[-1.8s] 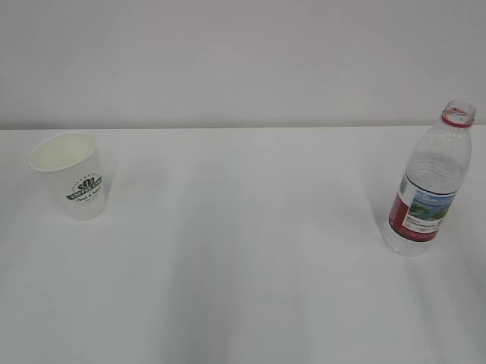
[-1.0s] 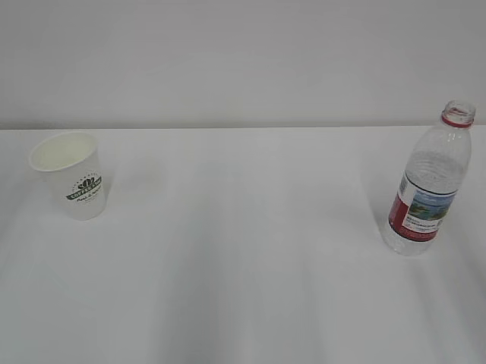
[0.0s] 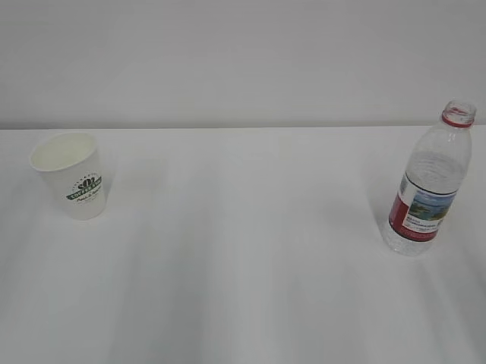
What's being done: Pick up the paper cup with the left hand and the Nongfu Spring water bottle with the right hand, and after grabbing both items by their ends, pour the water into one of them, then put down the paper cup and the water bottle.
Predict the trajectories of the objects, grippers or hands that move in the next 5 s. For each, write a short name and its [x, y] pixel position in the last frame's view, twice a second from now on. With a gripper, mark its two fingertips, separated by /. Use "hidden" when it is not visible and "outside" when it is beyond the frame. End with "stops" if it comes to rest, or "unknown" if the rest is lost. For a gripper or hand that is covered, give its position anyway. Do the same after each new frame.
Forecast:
robot's left gripper: outside outside outside outside outside outside/[10, 189] outside/[19, 229] outside/[23, 239] outside/[25, 243] [3, 223]/[31, 225] [29, 232]/[55, 236]
robot's right gripper: outside outside outside [479, 179]/outside [480, 199]/outside [467, 197]/outside [443, 226]/outside [447, 230]/outside [437, 237]/[480, 231] [433, 227]/[478, 224] [419, 230]/[465, 227]

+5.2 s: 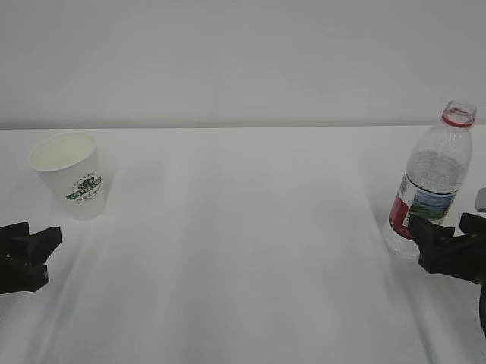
clear water bottle with red label: [428, 181] [428, 181] [426, 179] [427, 179] [430, 177] [426, 173] [423, 170] [425, 166] [432, 163] [438, 160] [433, 159]
robot's left gripper: [29, 232]/[55, 236] [29, 232]/[55, 235] [24, 231]/[51, 234] [25, 228]/[51, 231] [25, 227]/[51, 230] [25, 227]/[51, 230] [26, 230]/[52, 232] [26, 230]/[52, 232] [23, 217]/[67, 219] [38, 217]/[82, 219] [43, 210]/[87, 212]
robot's right gripper: [415, 227]/[461, 224] [401, 223]/[444, 220] [393, 208]/[435, 205] [387, 197]/[427, 193] [390, 197]/[423, 195] [390, 198]/[419, 195] [384, 196]/[412, 191] [389, 191]/[418, 185] [395, 184]/[426, 177] stops

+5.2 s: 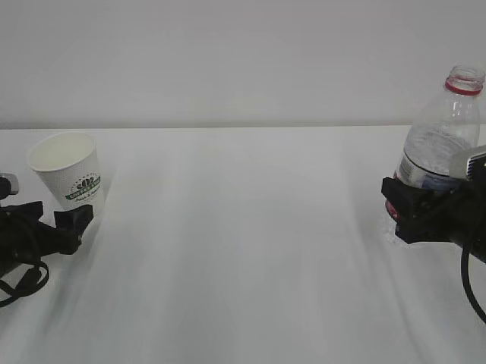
white paper cup with green logo: [72, 176] [72, 176] [72, 175] [73, 174] [79, 168] [82, 165] [82, 162] [84, 161] [86, 160] [96, 152] [113, 137]
clear water bottle with red label: [431, 159] [431, 163] [434, 161] [439, 155] [439, 155] [439, 155] [439, 155] [439, 155] [439, 155] [442, 154] [446, 152]
robot's left gripper: [43, 210]/[87, 212] [47, 213]/[90, 215] [53, 211]/[95, 214] [54, 195]/[97, 197] [63, 185]/[105, 187] [67, 185]/[107, 186] [72, 175]/[112, 177] [77, 173]/[116, 175] [81, 173]/[113, 175] [99, 162]/[128, 168] [120, 149]/[146, 157]
robot's right gripper: [389, 186]/[418, 178] [388, 192]/[417, 182] [392, 184]/[422, 173] [394, 182]/[424, 172] [394, 182]/[424, 172] [394, 182]/[424, 172] [394, 182]/[424, 172] [394, 182]/[424, 172] [394, 182]/[424, 172] [397, 181]/[428, 171] [401, 179]/[432, 171]

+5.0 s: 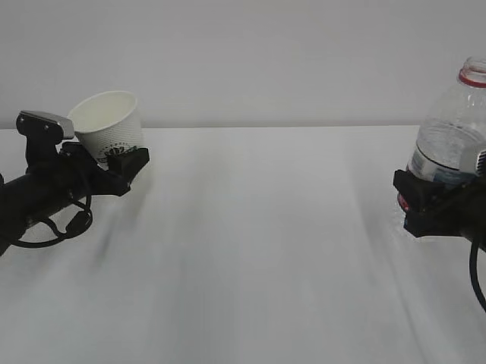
white paper cup with green logo: [111, 135] [140, 156] [179, 177] [218, 194] [256, 199] [270, 206] [275, 211] [300, 237] [305, 242] [305, 242] [322, 247]
clear water bottle with red label: [446, 152] [446, 152] [446, 152] [445, 153] [440, 154] [446, 148] [459, 143] [462, 152] [460, 153] [462, 137] [457, 138]
robot's left gripper: [117, 148]/[144, 155] [148, 167]/[170, 179] [189, 187]/[207, 205] [227, 204]/[244, 226] [265, 204]/[282, 232] [279, 214]/[296, 244] [279, 214]/[297, 244] [306, 245]/[325, 282] [308, 249]/[327, 285] [306, 250]/[325, 285] [317, 260]/[338, 298]
robot's right gripper: [401, 179]/[432, 171] [401, 179]/[432, 171] [401, 179]/[433, 170] [401, 179]/[432, 171] [395, 181]/[426, 172] [400, 178]/[431, 169] [417, 171]/[451, 162] [419, 183]/[452, 174] [420, 190]/[453, 179] [426, 175]/[459, 158] [427, 177]/[459, 156]

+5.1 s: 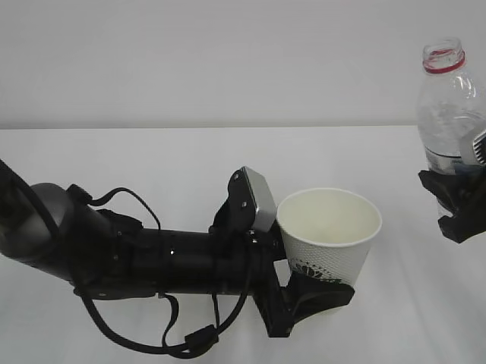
white paper cup with green logo: [327, 249] [332, 241] [331, 245] [333, 242] [333, 241] stops
clear water bottle with red label: [456, 138] [448, 142] [445, 142] [441, 144] [442, 137] [442, 136] [441, 135] [441, 131] [442, 127] stops
robot's left gripper: [325, 255]/[346, 292] [328, 246]/[349, 283] [324, 249]/[344, 286] [326, 248]/[347, 285] [328, 247]/[348, 284] [329, 246]/[349, 284] [329, 246]/[349, 284] [328, 247]/[349, 284] [331, 245]/[352, 282] stops
robot's right gripper: [428, 178]/[458, 155] [430, 181]/[456, 152] [429, 172]/[452, 138] [431, 168]/[451, 131] [439, 155]/[459, 117] [441, 147]/[458, 108] [443, 141]/[458, 102] [444, 136]/[458, 97] [448, 129]/[463, 90] [451, 125]/[466, 85] [451, 125]/[465, 85]

